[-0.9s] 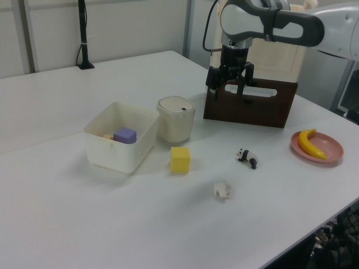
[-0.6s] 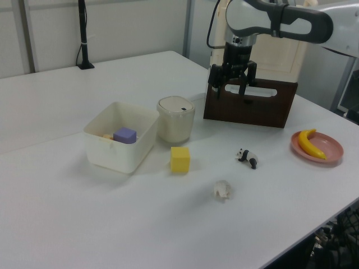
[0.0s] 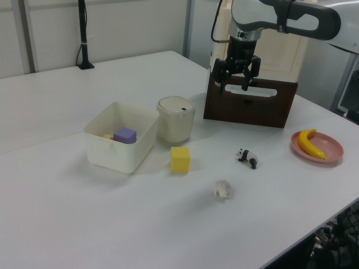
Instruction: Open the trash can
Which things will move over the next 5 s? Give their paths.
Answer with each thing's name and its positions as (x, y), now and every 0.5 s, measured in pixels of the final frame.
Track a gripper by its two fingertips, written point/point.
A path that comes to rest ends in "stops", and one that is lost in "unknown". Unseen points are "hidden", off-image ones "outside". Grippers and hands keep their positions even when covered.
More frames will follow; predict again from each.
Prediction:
cream trash can lid: (176, 104) (176, 104) (176, 104) (176, 104) (176, 104) (176, 104) (176, 104) (176, 104) (175, 104) (174, 99) (171, 87)
gripper: (243, 90)/(220, 93) (244, 90)/(221, 93) (244, 90)/(221, 93) (244, 90)/(221, 93) (230, 106)/(208, 111) (214, 118)/(193, 123) (188, 106)/(178, 107) (180, 99)/(180, 99) (180, 104)/(179, 104) (182, 96)/(180, 96) (216, 93)/(195, 96)

